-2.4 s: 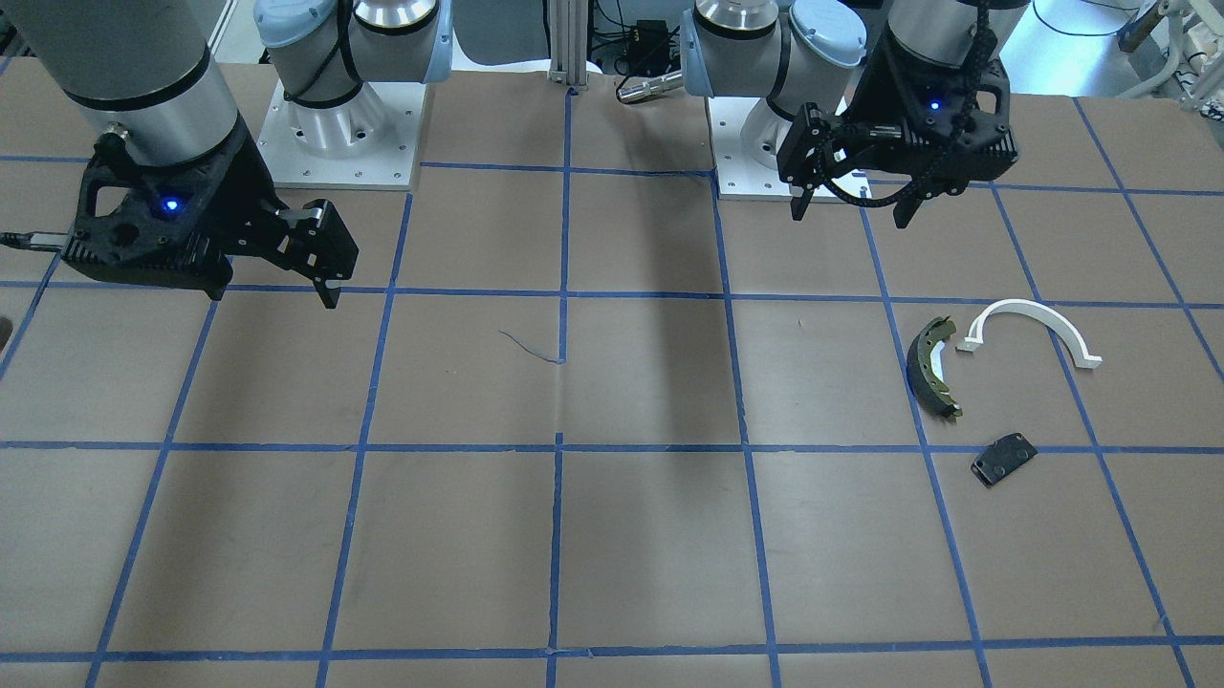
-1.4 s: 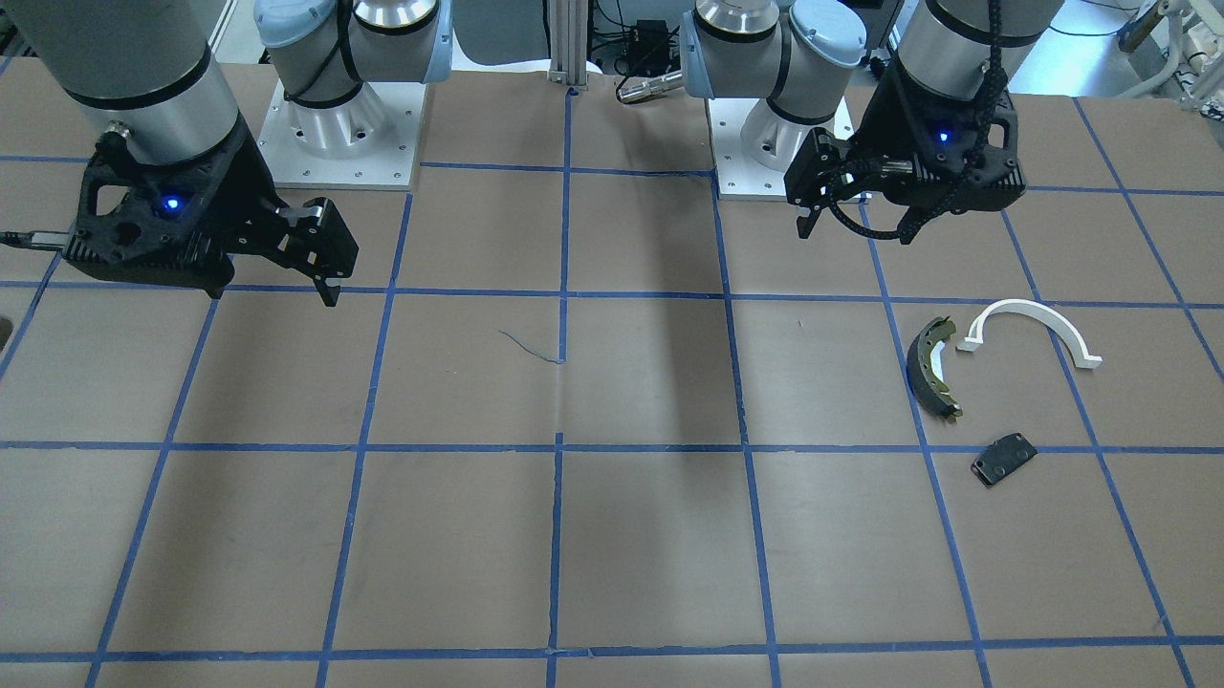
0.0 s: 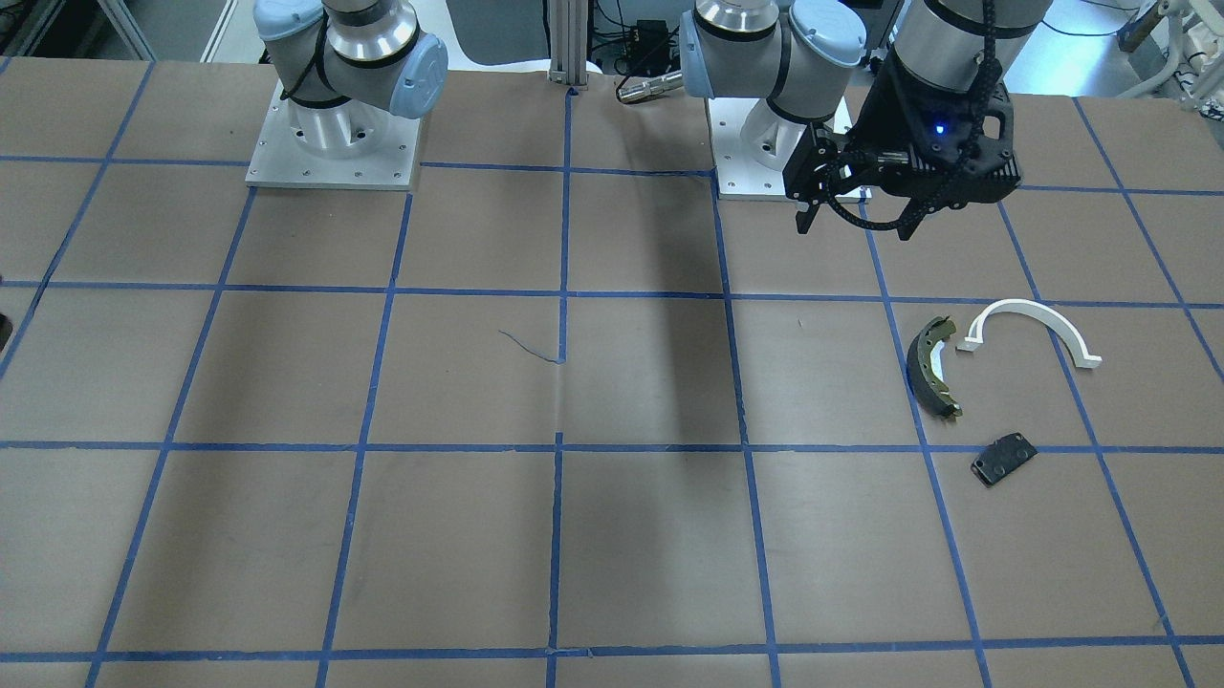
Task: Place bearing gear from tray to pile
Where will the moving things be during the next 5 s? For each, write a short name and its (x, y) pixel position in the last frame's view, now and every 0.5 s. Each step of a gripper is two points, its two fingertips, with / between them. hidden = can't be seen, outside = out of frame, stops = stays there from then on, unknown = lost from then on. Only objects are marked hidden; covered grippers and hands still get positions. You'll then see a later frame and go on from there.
robot's right gripper: (2, 329)/outside outside outside outside outside outside outside outside outside outside outside

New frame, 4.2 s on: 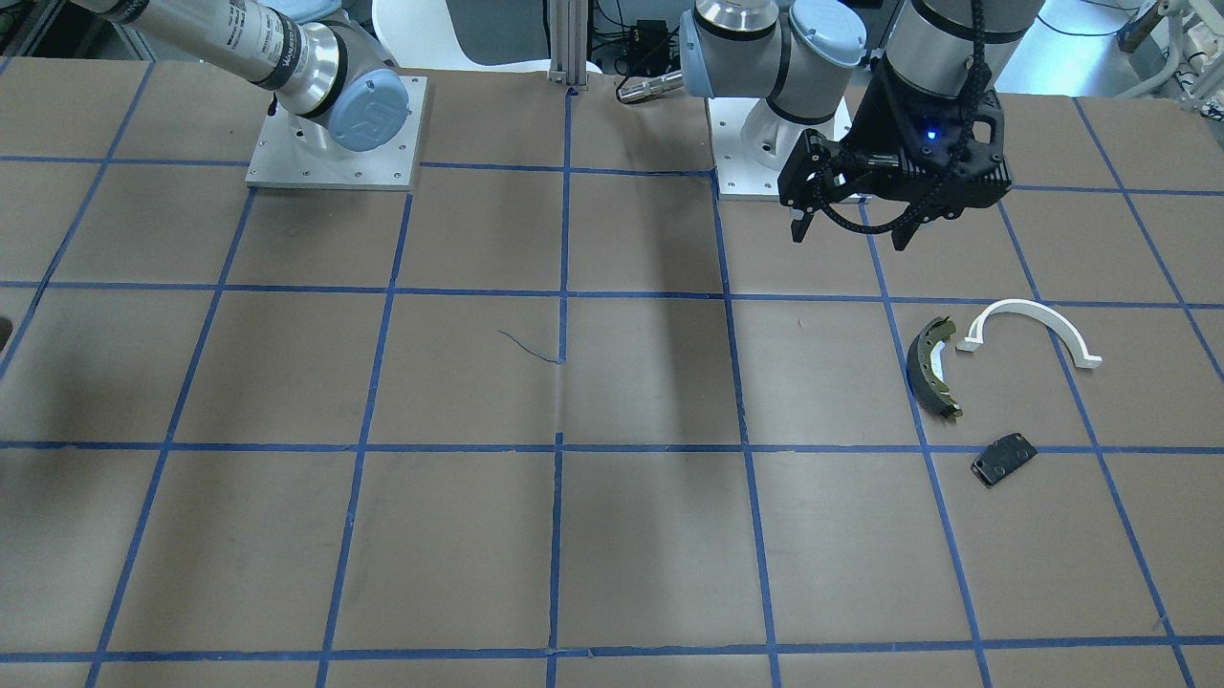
robot's left gripper: (890, 245)/(798, 238) (891, 245)/(799, 238) (891, 241)/(799, 233) (891, 238)/(799, 231) (886, 235)/(796, 229) (882, 236)/(792, 229) (885, 234)/(795, 228) (879, 237)/(790, 231) (777, 272)/(694, 261) (675, 363)/(594, 356) (625, 400)/(553, 396)
robot's right gripper: outside outside outside (205, 351)/(185, 350) (420, 371)/(402, 368) (538, 392)/(522, 389) (583, 401)/(566, 396) (585, 406)/(528, 390) (475, 397)/(404, 387) (281, 375)/(196, 378) (112, 349)/(21, 365)

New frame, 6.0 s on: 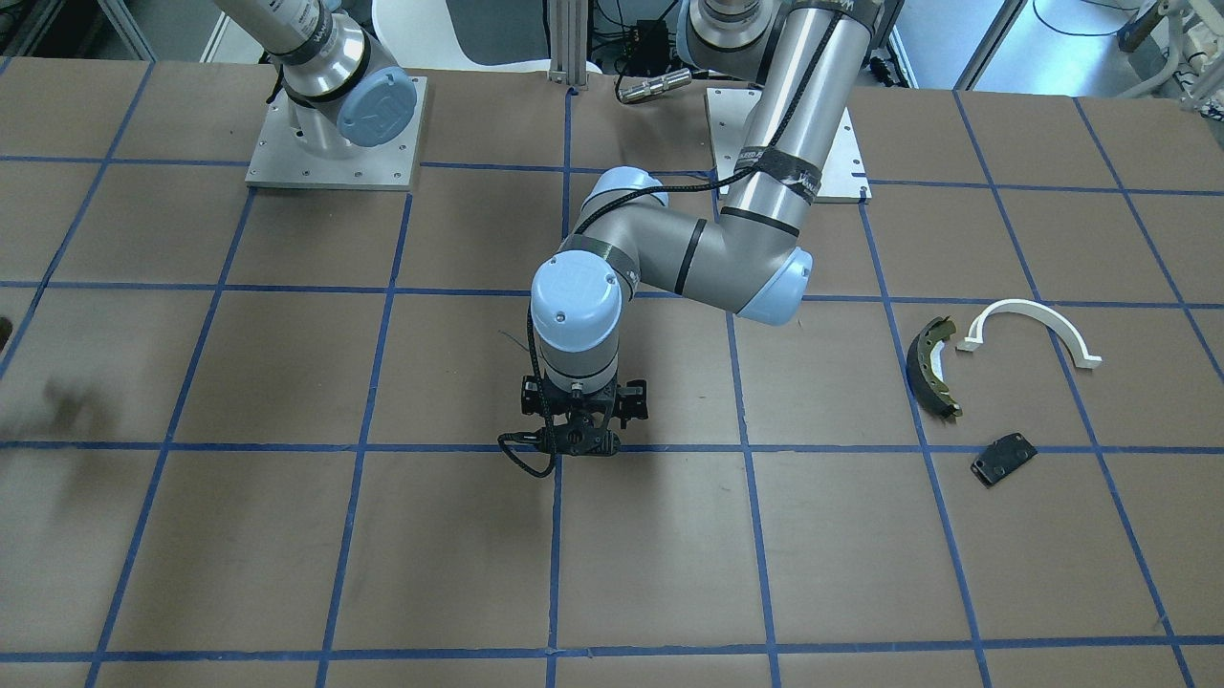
robot's left gripper: (620, 422)/(553, 419) (618, 423)/(557, 421) (604, 421)/(557, 421) (589, 419)/(565, 419) (590, 423)/(573, 423) (689, 421)/(671, 422) (841, 417)/(823, 419) (954, 410)/(937, 410) (1032, 401)/(1016, 400) (1060, 405)/(1015, 401) (1071, 399)/(1000, 393)
robot's right gripper: outside outside outside outside outside outside outside outside (31, 365)/(10, 370) (241, 359)/(222, 359) (411, 362)/(394, 358)

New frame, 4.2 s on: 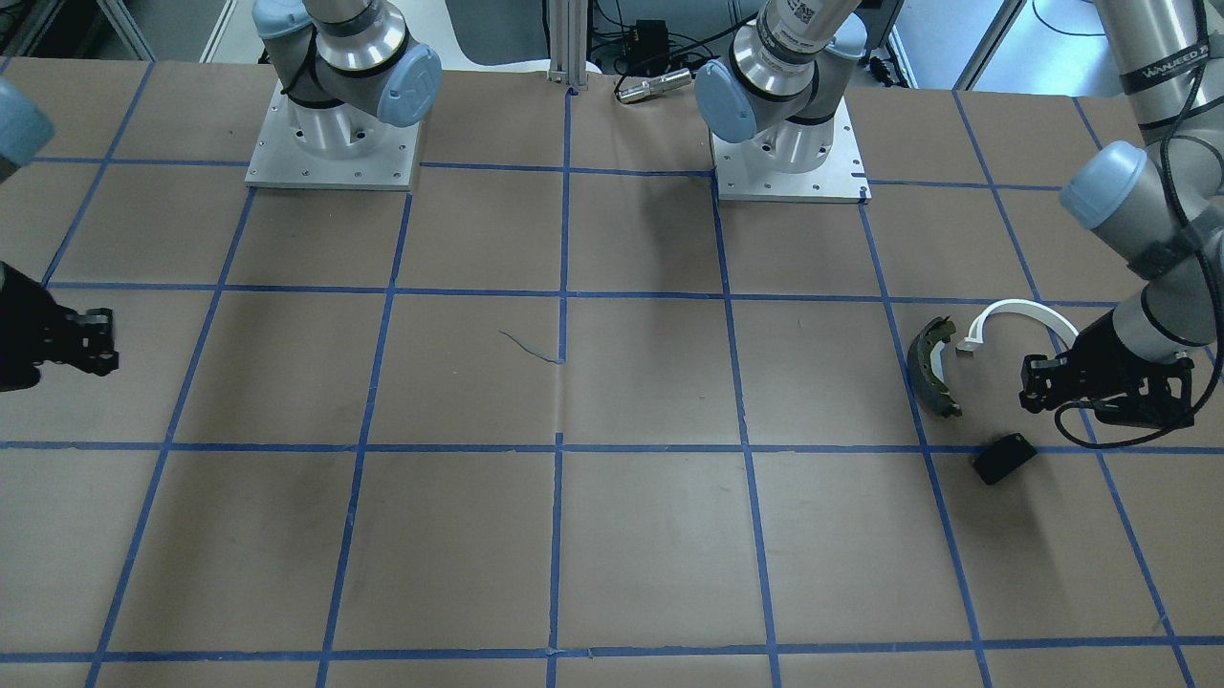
robot's left gripper: (1039, 404)/(1022, 402) (1075, 402)/(1011, 397) (1062, 393)/(990, 388) (1018, 391)/(946, 388) (962, 397)/(889, 395) (842, 395)/(772, 401) (711, 408)/(644, 418) (630, 408)/(564, 417) (614, 401)/(553, 409) (599, 406)/(564, 410) (585, 408)/(567, 409)
robot's right gripper: (116, 361)/(96, 364) (317, 355)/(299, 353) (476, 370)/(459, 366) (567, 388)/(549, 382) (581, 401)/(531, 390) (479, 401)/(400, 393) (346, 342)/(248, 340) (389, 276)/(290, 264) (392, 283)/(294, 272) (388, 289)/(285, 286) (385, 295)/(283, 293)

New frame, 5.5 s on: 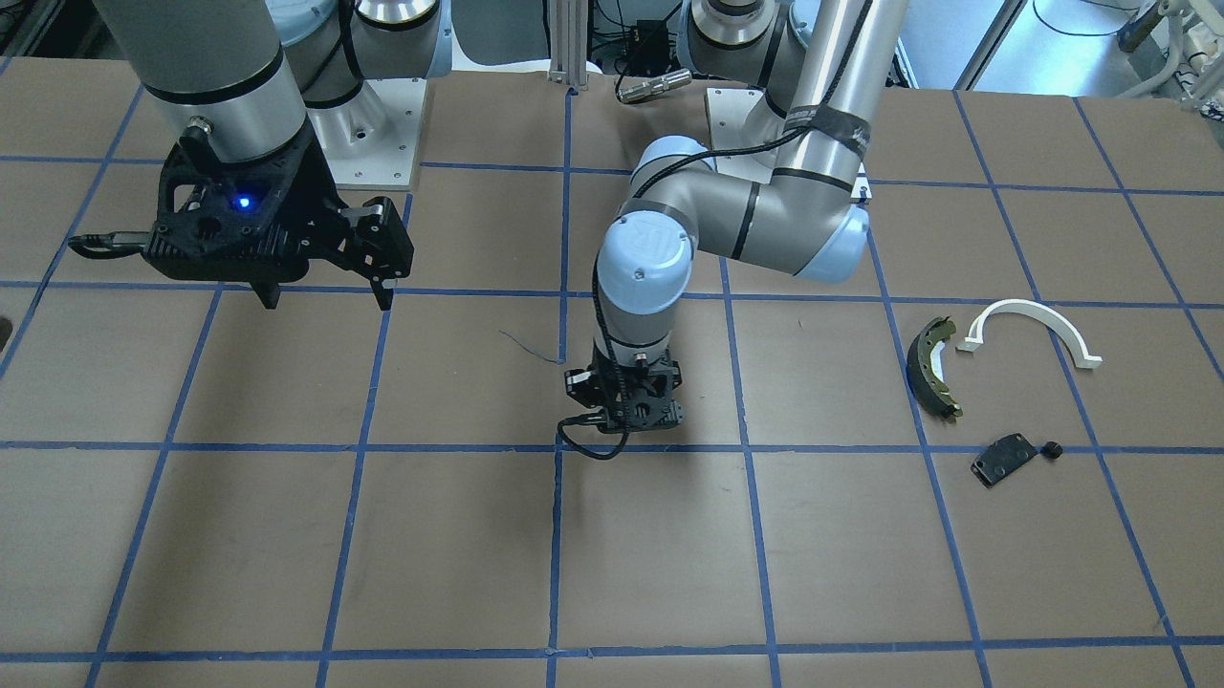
robot's left gripper: (623, 410)/(606, 412) (776, 404)/(757, 406) (927, 383)/(908, 384) (1019, 359)/(1002, 357) (1026, 370)/(1010, 369) (1052, 375)/(1000, 372) (1041, 377)/(968, 375) (928, 341)/(847, 349) (849, 230)/(754, 232) (890, 276)/(793, 278) (892, 262)/(797, 265)

